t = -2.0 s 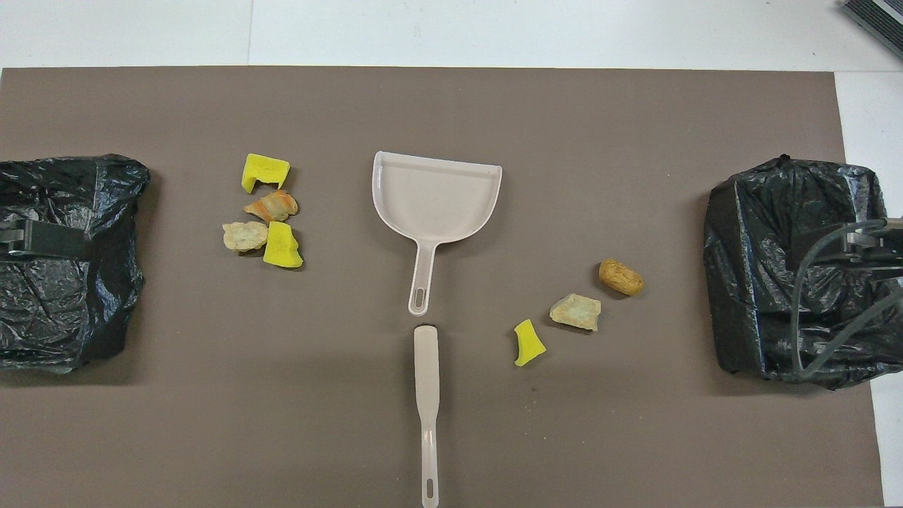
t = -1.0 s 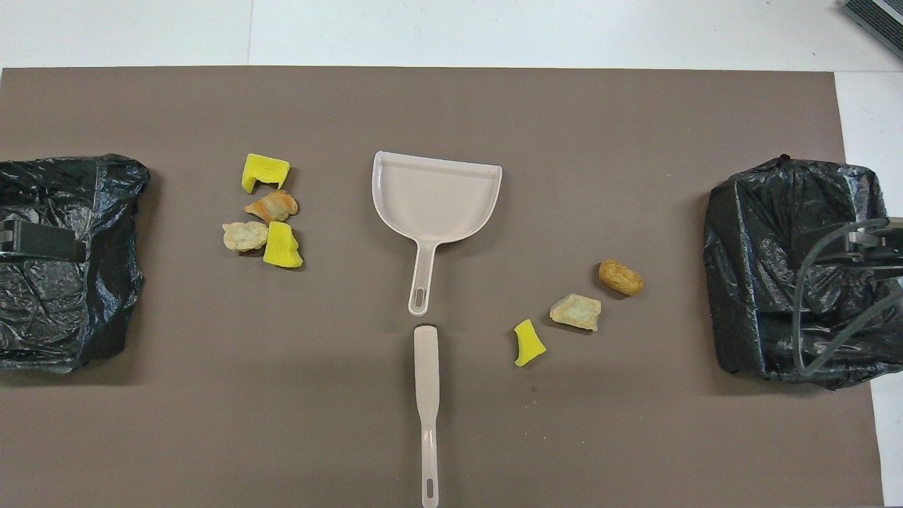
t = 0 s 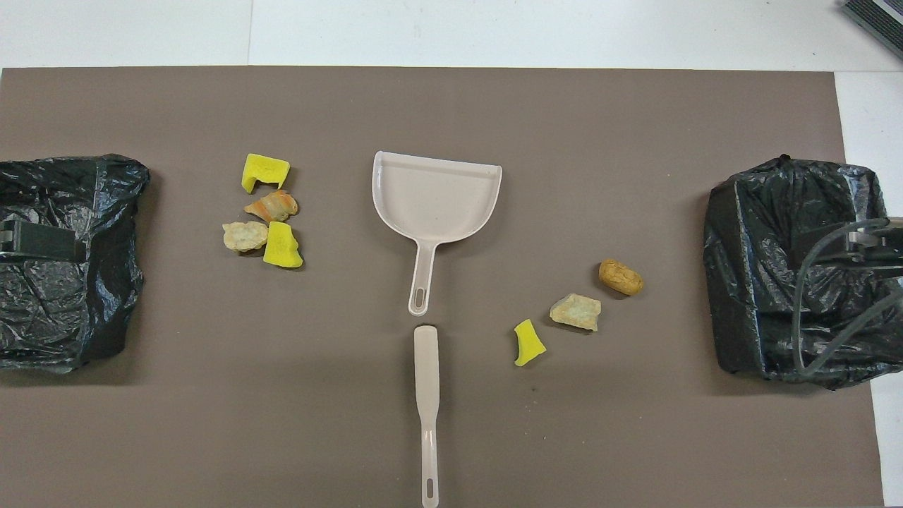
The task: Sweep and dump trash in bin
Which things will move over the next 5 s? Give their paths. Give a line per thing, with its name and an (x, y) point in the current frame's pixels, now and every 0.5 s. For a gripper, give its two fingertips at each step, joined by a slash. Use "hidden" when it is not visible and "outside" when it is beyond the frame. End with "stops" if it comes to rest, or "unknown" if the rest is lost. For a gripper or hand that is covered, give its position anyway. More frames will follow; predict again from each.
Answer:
beige dustpan: (435, 212) (435, 212) (435, 212) (435, 212) (435, 212) (435, 212) (435, 212) (435, 212) (435, 211) (447, 202) (483, 171)
robot's left gripper: (88, 252)/(4, 255) (75, 251)/outside (57, 250)/outside (57, 250)/outside (61, 250)/outside (71, 243)/outside (97, 253)/(20, 254) (95, 254)/(18, 254) (96, 254)/(19, 254) (141, 274)/(67, 269) (266, 314)/(196, 307)
robot's right gripper: (883, 270)/(801, 259) (863, 268)/(781, 261) (752, 248)/(677, 244) (634, 231)/(568, 226) (535, 240)/(476, 230) (468, 263)/(415, 255) (450, 268)/(408, 262) (446, 267)/(413, 263) (432, 272)/(414, 270) (445, 257)/(428, 257) (523, 232)/(504, 236)

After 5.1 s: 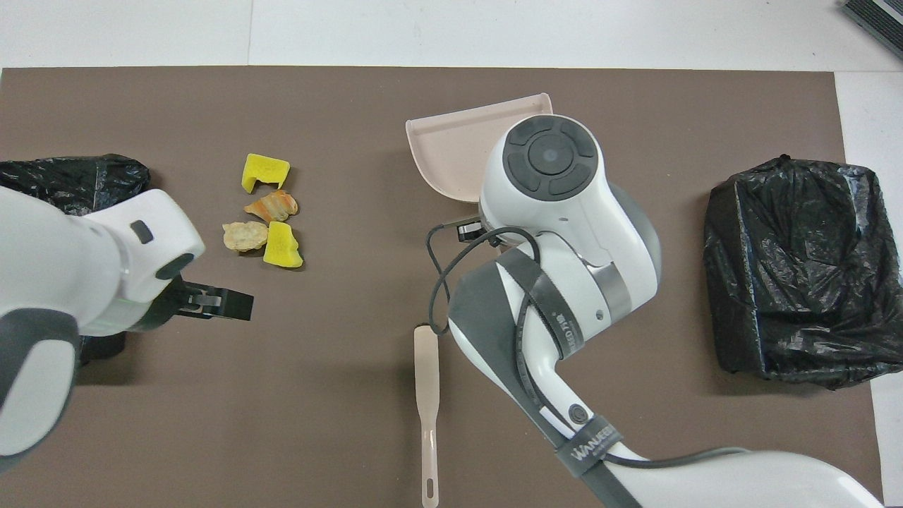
beige dustpan: (488, 167) (488, 190) (502, 193) (510, 187) (510, 187) (509, 188) (507, 190) (499, 197) (487, 207) (463, 224) (454, 250)
beige hand brush: (427, 413) (427, 413) (427, 413) (427, 413) (425, 411) (392, 387) (291, 326) (198, 285) (185, 261) (189, 254) (198, 254)
robot's left gripper: (286, 320)/(216, 313) (406, 376)/(343, 369) (450, 433)/(396, 427) (454, 446)/(401, 441) (432, 444)/(417, 442) (407, 413)/(391, 413) (288, 351)/(270, 353) (188, 313)/(171, 315) (193, 287)/(177, 289) (198, 282)/(183, 283) (214, 282)/(199, 283)
robot's right gripper: (527, 233)/(508, 237) (548, 242)/(532, 253) (578, 228)/(565, 240) (577, 228)/(564, 241) (576, 228)/(563, 241) (575, 228)/(563, 241) (574, 229)/(561, 242) (561, 237)/(550, 252) (553, 241)/(542, 255) (530, 253)/(520, 268) (523, 267)/(518, 283)

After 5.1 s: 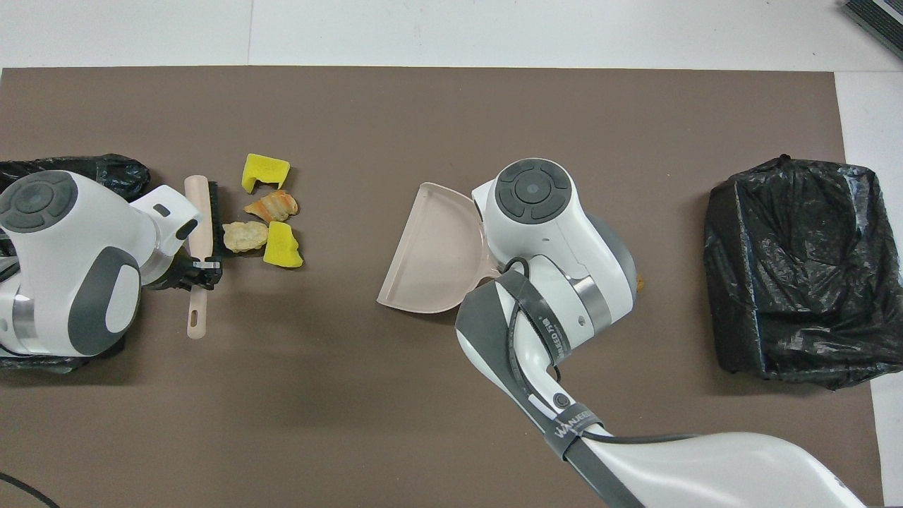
beige hand brush: (199, 254) (250, 252) (279, 260) (355, 294) (396, 317) (353, 260) (327, 226) (343, 245) (379, 286) (378, 287) (342, 309)
notched yellow sponge piece: (265, 172) (282, 167) (307, 170) (374, 196) (395, 207) (395, 207) (395, 207) (395, 207) (427, 235) (428, 247) (427, 247)
small striped croissant: (272, 206) (293, 199) (316, 204) (391, 231) (430, 243) (430, 243) (430, 243) (430, 243) (457, 265) stops
pale rounded food lump: (244, 236) (287, 234) (316, 243) (391, 272) (431, 284) stops
yellow and green sponge piece: (282, 246) (312, 252) (336, 265) (390, 301) (426, 313) stops
robot's left gripper: (222, 280)/(208, 282) (262, 281)/(247, 281) (319, 300)/(304, 300) (394, 342)/(380, 342) (407, 340)/(392, 342) (345, 277)/(329, 277) (320, 245)/(305, 241) (347, 288)/(334, 282) (390, 326)/(375, 322) (384, 312)/(369, 317) (344, 349)/(327, 352)

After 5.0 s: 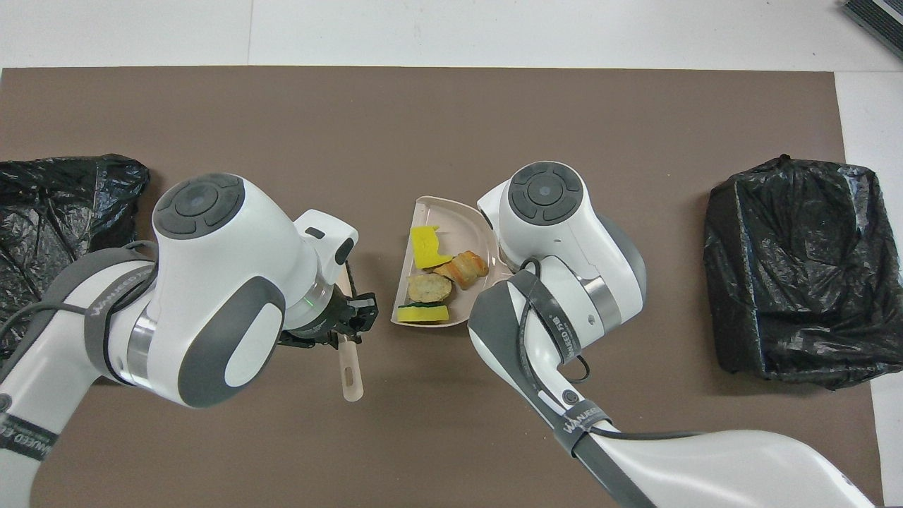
beige dustpan: (464, 262) (464, 262) (465, 262) (483, 256) (565, 254) (673, 258) (807, 267) (885, 262) (897, 262) (893, 252) (884, 231)
beige hand brush: (341, 309) (332, 348) (362, 406) (377, 411) (404, 405) (407, 404) (411, 398) stops
notched yellow sponge piece: (427, 247) (427, 247) (429, 245) (445, 239) (517, 242) (623, 248) (753, 253) (833, 245) (838, 240) (805, 241) (812, 251)
small striped croissant: (461, 268) (461, 268) (463, 266) (483, 260) (560, 253) (667, 255) (799, 262) (879, 259) (878, 260) (825, 277) (784, 309)
pale rounded food lump: (429, 288) (429, 288) (430, 286) (448, 281) (530, 282) (645, 288) (775, 296) (851, 291) (843, 301) (789, 339) (792, 337)
yellow and green sponge piece: (423, 312) (423, 312) (425, 310) (443, 307) (533, 310) (653, 318) (783, 327) (858, 322) (861, 321) (819, 330) (812, 337)
robot's left gripper: (343, 350)/(326, 353) (346, 416)/(329, 417) (370, 434)/(354, 434) (390, 434)/(374, 434) (412, 433)/(396, 433) (417, 433)/(402, 433) (421, 425)/(406, 426) (430, 395)/(377, 401) (354, 316)/(298, 327) (258, 303)/(201, 308) (171, 293)/(108, 292)
robot's right gripper: (530, 267)/(527, 284) (530, 267)/(527, 284) (531, 264)/(528, 281) (555, 255)/(553, 273) (640, 231)/(643, 250) (752, 220)/(760, 239) outside outside outside outside outside

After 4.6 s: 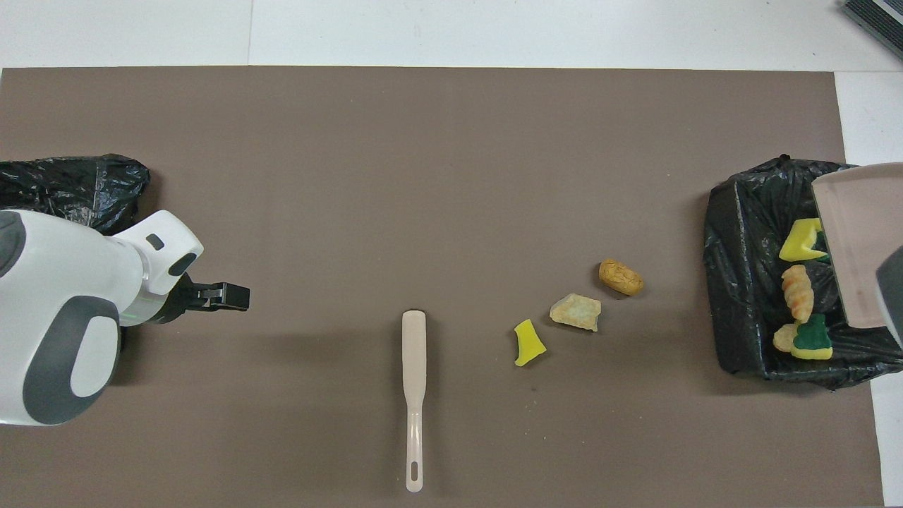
beige dustpan: (889, 243) (882, 226) (818, 176) (757, 164) (666, 165) (559, 172) (464, 175) (433, 168) stops
notched yellow sponge piece: (803, 241) (815, 255) (820, 257) (820, 257) hidden hidden (820, 257) stops
small striped croissant: (797, 292) (779, 316) (780, 319) (780, 319) hidden hidden (780, 319) stops
robot's left gripper: (240, 301)/(182, 304) (147, 287)/(80, 287) (98, 275)/(20, 274) (89, 264)/(10, 264) (89, 264)/(11, 265) (94, 266)/(17, 268) (96, 267)/(19, 269) (98, 269)/(21, 271) (99, 270)/(22, 271) (96, 223)/(19, 227) (154, 150)/(85, 154)
robot's right gripper: outside outside outside (849, 215)/(833, 231) (688, 235)/(668, 242) (536, 245)/(517, 246) (449, 231)/(432, 229) (433, 221)/(413, 218) (449, 213)/(397, 205) (466, 258)/(409, 253) (460, 354)/(403, 353)

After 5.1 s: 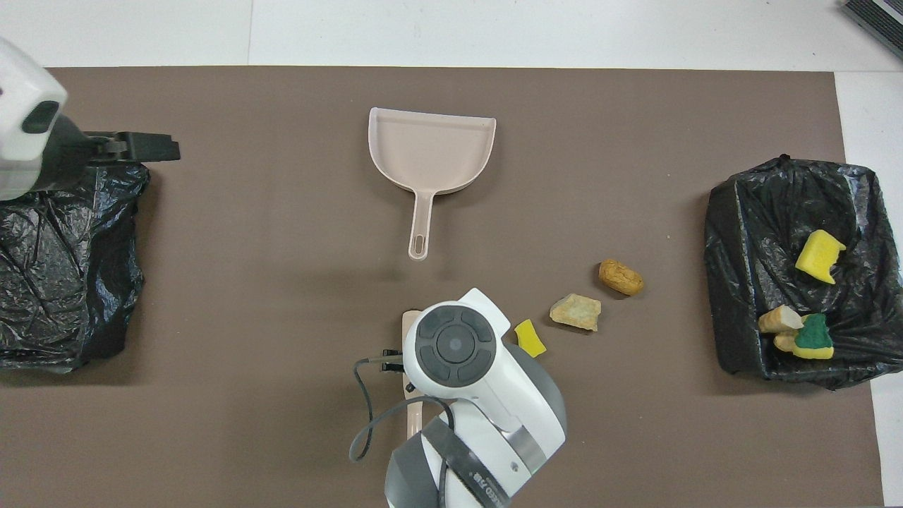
beige dustpan: (430, 168) (430, 168) (430, 168) (430, 168) (430, 168) (421, 160) (377, 155) (336, 183) (327, 253) (357, 288) (375, 305)
beige hand brush: (413, 398) (413, 398) (413, 398) (413, 398) (426, 404) (479, 376) (568, 340) (642, 319) (667, 334) (633, 345) (592, 351)
brown oval nugget: (619, 277) (619, 277) (619, 277) (619, 277) (619, 277) (619, 277) (619, 277) (619, 277) (619, 277) (596, 276) (573, 272)
robot's left gripper: (181, 148)/(113, 152) (324, 139)/(265, 140) (414, 170)/(360, 169) (441, 218)/(390, 216) (433, 226)/(399, 225) (410, 215)/(393, 213) (332, 206)/(315, 197) (241, 252)/(230, 235) (254, 314)/(248, 296) (283, 335)/(277, 318) (300, 343)/(293, 326)
robot's right gripper: (462, 366)/(406, 365) (449, 428)/(395, 425) (447, 437)/(405, 435) (433, 436)/(415, 435) (443, 440)/(427, 438) (494, 410)/(478, 406) (581, 370)/(565, 365) (672, 353)/(656, 350) (672, 373)/(657, 375) (644, 380)/(630, 381) (595, 387)/(580, 385)

